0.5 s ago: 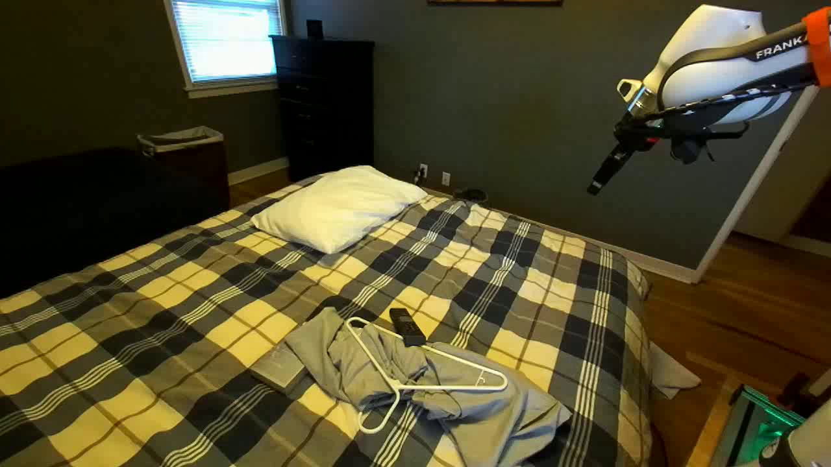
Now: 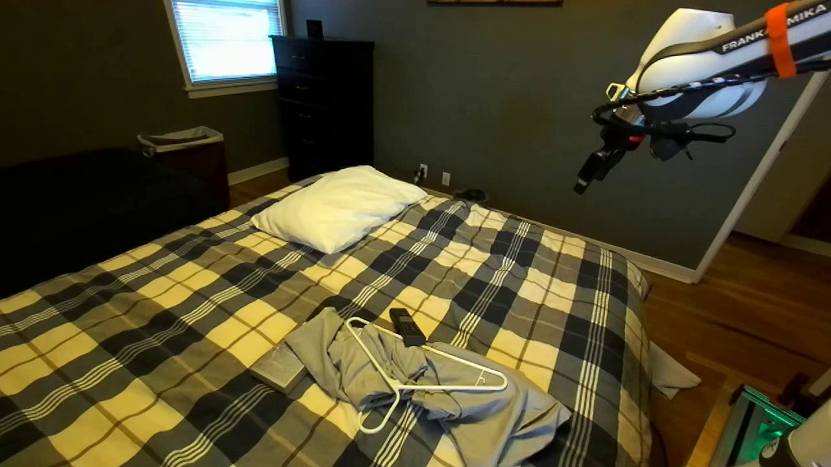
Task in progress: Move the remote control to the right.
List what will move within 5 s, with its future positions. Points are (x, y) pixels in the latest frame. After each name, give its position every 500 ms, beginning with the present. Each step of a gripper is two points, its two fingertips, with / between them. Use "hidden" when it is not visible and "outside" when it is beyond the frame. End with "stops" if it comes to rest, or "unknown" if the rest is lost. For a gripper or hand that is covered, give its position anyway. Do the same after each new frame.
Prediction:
gripper: (597, 179)/(580, 192) (536, 200)/(511, 203) (487, 222)/(462, 224) (473, 237)/(447, 234) (444, 294)/(414, 289) (445, 307)/(410, 306) (459, 316)/(426, 320) (448, 313)/(417, 315) (427, 315)/(395, 316) (425, 328)/(400, 330) (427, 326)/(409, 328)

